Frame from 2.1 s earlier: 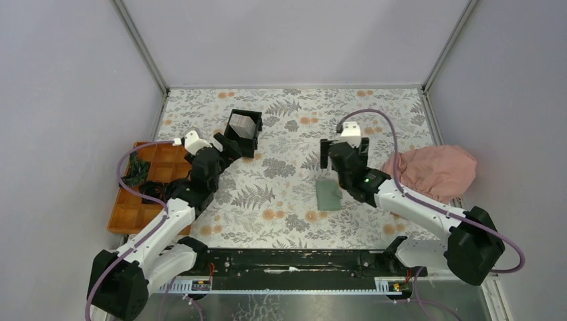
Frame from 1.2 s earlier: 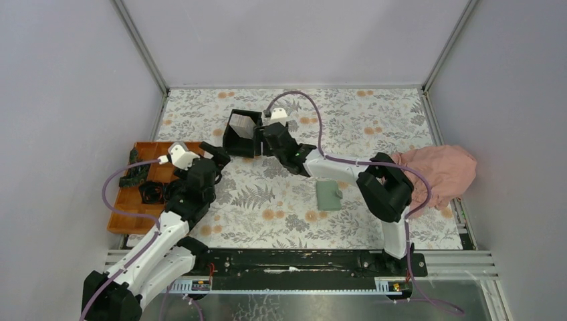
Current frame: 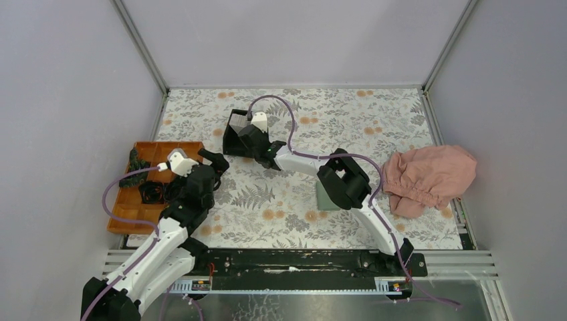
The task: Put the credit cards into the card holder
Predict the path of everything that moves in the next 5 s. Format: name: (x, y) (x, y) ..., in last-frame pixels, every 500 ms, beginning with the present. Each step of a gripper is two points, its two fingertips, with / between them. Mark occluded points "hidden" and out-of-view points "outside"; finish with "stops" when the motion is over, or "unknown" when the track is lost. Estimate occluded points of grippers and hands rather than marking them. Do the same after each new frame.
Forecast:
black card box: (240, 133) (251, 139) (269, 142) (277, 141) stops
robot's left gripper: (204, 170)/(220, 154) (205, 171)/(221, 155) (208, 173)/(225, 158) (211, 172)/(229, 158) (213, 171)/(231, 158) (216, 173)/(235, 160) (219, 172)/(238, 159) stops
robot's right gripper: (251, 144)/(260, 143) (268, 144)/(272, 143) (289, 146)/(292, 144) (294, 143)/(304, 140) (295, 143)/(309, 138) (284, 135)/(296, 128) (276, 139)/(286, 131) (277, 140)/(286, 131) (280, 137)/(285, 132) stops

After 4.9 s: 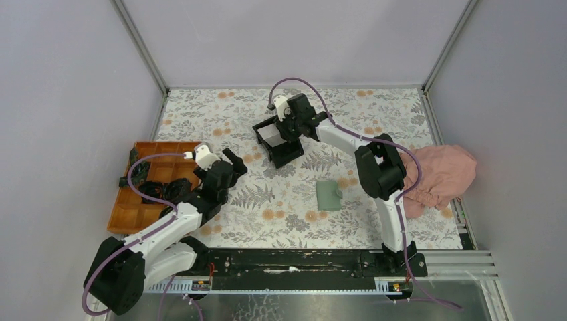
white card with black stripe: hidden hidden hidden (281, 123) (283, 116) (295, 142) (296, 168) (293, 178) (292, 176) (290, 171) (287, 164)
robot's left gripper: (222, 170)/(240, 159) (222, 170)/(241, 159) (222, 171)/(241, 160) (223, 171)/(242, 160) (225, 163)/(245, 153) (249, 145)/(267, 142) (274, 158)/(283, 167) (285, 172)/(290, 178) (290, 177)/(290, 177) (289, 167)/(289, 167) (283, 163)/(283, 163)
robot's right gripper: (283, 137)/(286, 134) (284, 136)/(286, 134) (285, 134)/(287, 132) (286, 129)/(286, 129) (290, 121)/(290, 121) (304, 146)/(304, 146) (305, 171)/(305, 171) (302, 177)/(302, 177) (303, 173)/(303, 173) (305, 172)/(312, 165) (305, 173)/(311, 168)

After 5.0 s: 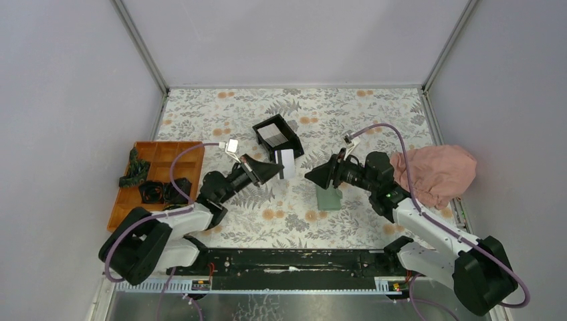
white card with black stripe: (286, 164) (293, 166) (297, 163) (315, 161) (333, 184) (336, 192) (340, 196) (343, 195) stops
robot's left gripper: (283, 164)/(283, 164) (291, 165)/(291, 165) (292, 163)/(293, 162) (288, 167)/(293, 166) (298, 179)/(307, 179) (303, 187)/(312, 189) (305, 190)/(314, 191) stops
robot's right gripper: (306, 174)/(312, 169) (298, 166)/(303, 163) (298, 163)/(298, 163) (316, 160)/(316, 160) (333, 185)/(333, 185) (336, 192)/(336, 192) (341, 192)/(341, 192) stops

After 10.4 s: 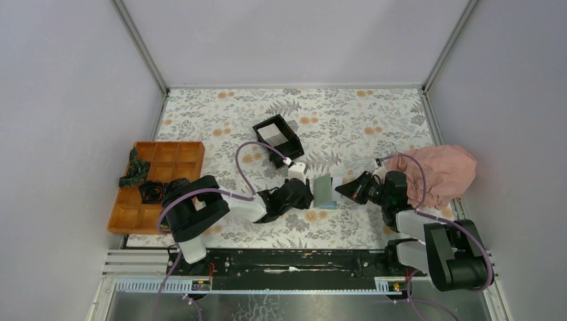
white card with black stripe: (337, 188) (326, 191) (319, 189) (317, 187) hidden hidden hidden hidden hidden hidden hidden
green card holder: (324, 192) (323, 193) (319, 192) (316, 192) (310, 196) (308, 196) (304, 198) (301, 199) (296, 198) (291, 197) hidden
robot's left gripper: (308, 195)/(312, 196) (308, 196)/(312, 196) (305, 196)/(309, 196) (301, 197)/(307, 198) (292, 204)/(300, 204) (288, 207)/(294, 208) (288, 208)/(294, 209) (286, 209)/(291, 209) (285, 208)/(291, 207) (283, 210)/(289, 208) (277, 212)/(285, 210)
robot's right gripper: (336, 188)/(336, 188) (324, 193)/(324, 193) (317, 190)/(317, 190) (311, 189)/(311, 189) (308, 193)/(308, 193) (307, 193)/(307, 193) (303, 194)/(303, 194) (298, 198)/(298, 198) (296, 202)/(296, 202) (292, 205)/(292, 205) (287, 201)/(287, 201)

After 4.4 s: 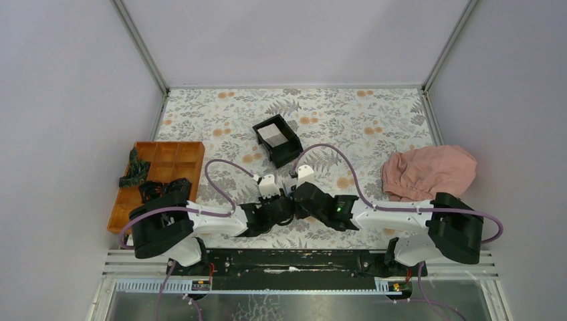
green card holder: (291, 197) hidden hidden (279, 198) (276, 199) (276, 199) (276, 200) (275, 202) stops
robot's left gripper: (283, 209)/(290, 208) (280, 211)/(287, 209) (260, 224)/(271, 222) (253, 229)/(264, 227) (252, 219)/(258, 215) (254, 212)/(255, 211) (258, 209)/(259, 208) (257, 206)/(258, 206) (258, 207)/(258, 206) (258, 213)/(258, 213) (262, 207)/(262, 207)
robot's right gripper: (292, 205)/(292, 205) (288, 202)/(288, 202) (277, 202)/(277, 202) (271, 205)/(271, 205) (269, 206)/(269, 206) (269, 207)/(269, 207) (269, 208)/(269, 208) (269, 208)/(269, 208) (267, 209)/(267, 209) (270, 206)/(270, 206) (281, 203)/(281, 203)

